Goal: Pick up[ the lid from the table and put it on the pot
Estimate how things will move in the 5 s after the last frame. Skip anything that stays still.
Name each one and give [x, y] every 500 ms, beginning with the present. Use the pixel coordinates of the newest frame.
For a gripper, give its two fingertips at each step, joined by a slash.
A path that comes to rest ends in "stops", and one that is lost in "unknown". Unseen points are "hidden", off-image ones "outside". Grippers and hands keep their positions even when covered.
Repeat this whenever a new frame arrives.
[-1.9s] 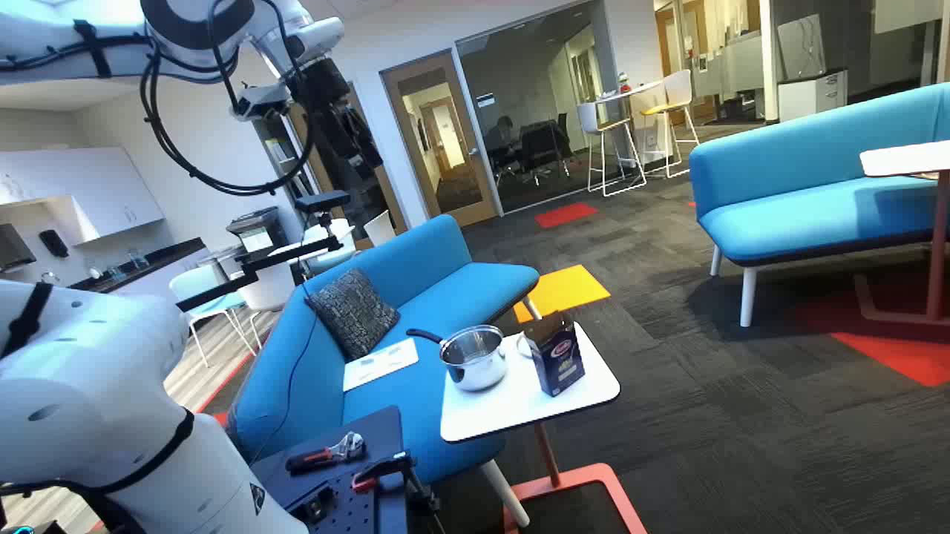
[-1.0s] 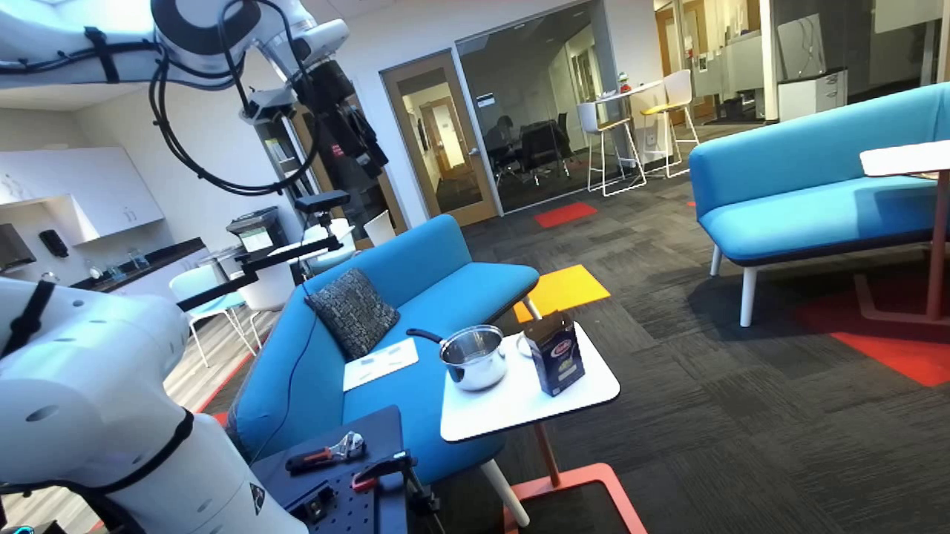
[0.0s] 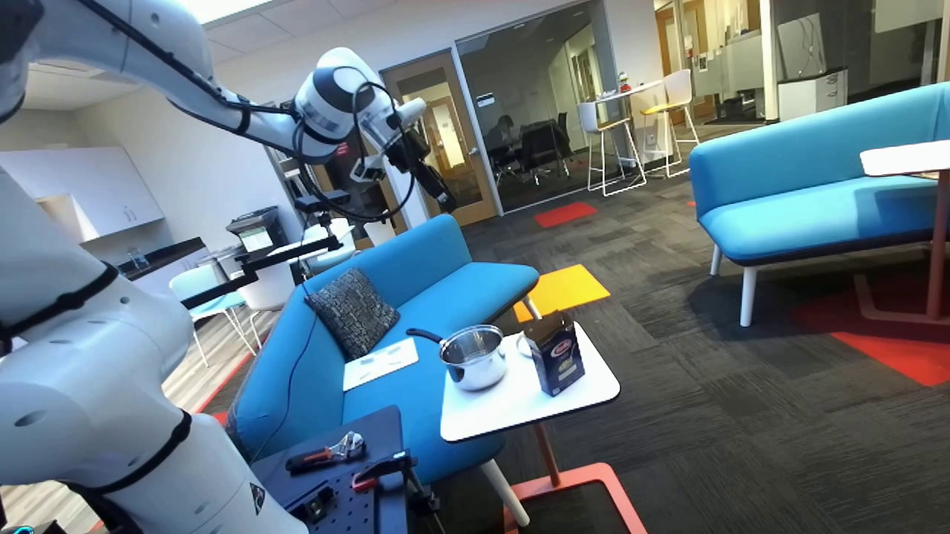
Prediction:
glass pot lid: [545, 340] [545, 340] [545, 340] [545, 340] [545, 340] [545, 340] [545, 340] [545, 340] [545, 339] [546, 337] [554, 317]
gripper: [455, 209]/[455, 206] [466, 221]/[463, 216] [478, 233]/[474, 227] [505, 271]/[497, 261] [516, 291]/[507, 279] [527, 312]/[517, 301] [536, 321]/[525, 309] [543, 326]/[532, 314] [543, 326]/[539, 321] [543, 324]/[542, 322] [551, 305]/[550, 304]

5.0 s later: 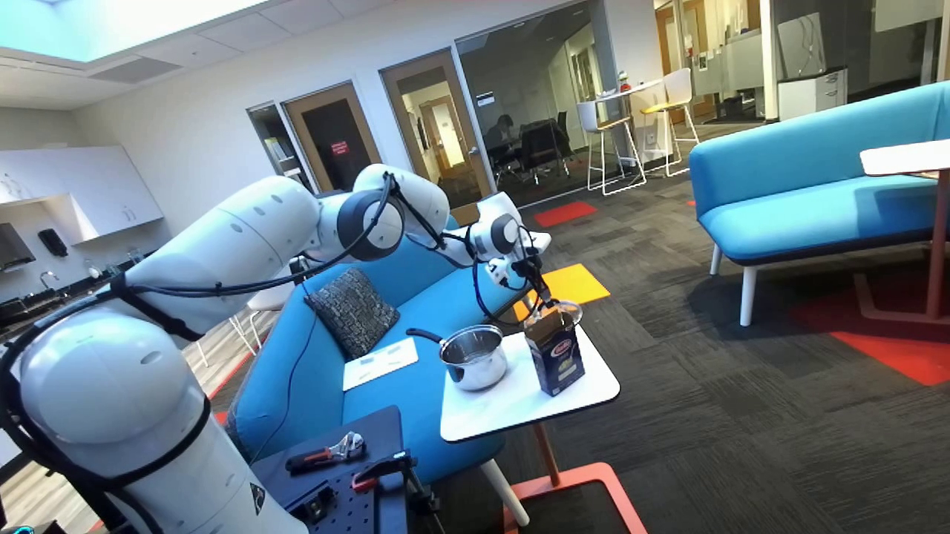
glass pot lid: [554, 317] [548, 291] [517, 294] [485, 300] [462, 320] [463, 326] [465, 331] [468, 335] [471, 340] stops
gripper: [551, 305]/[550, 304] [547, 277]/[545, 275] [516, 271]/[515, 270] [485, 286]/[483, 284] [461, 307]/[459, 306] [462, 313]/[460, 311] [470, 314]/[468, 313] [471, 323]/[469, 321] [469, 326]/[467, 324] stops

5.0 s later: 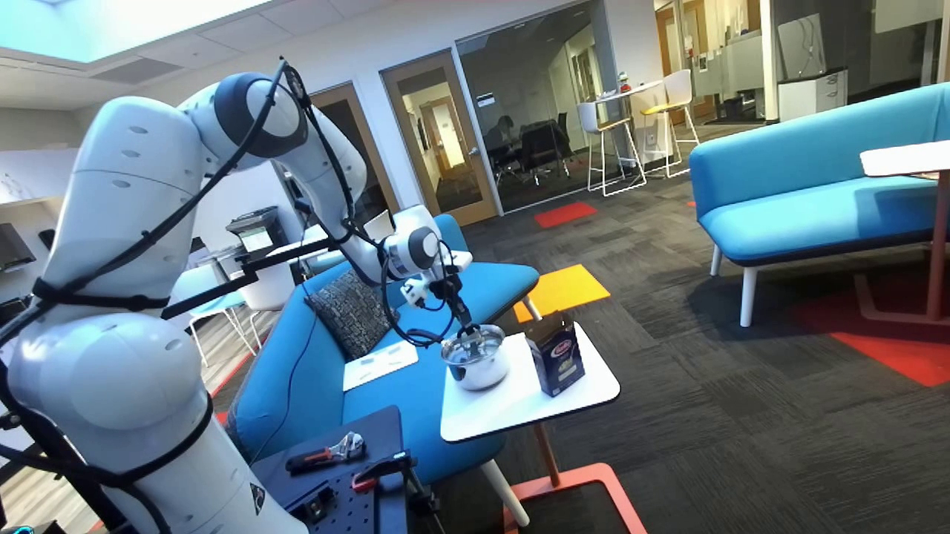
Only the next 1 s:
gripper: [471, 331]/[470, 329] [472, 333]/[466, 327] [472, 319]/[460, 309]

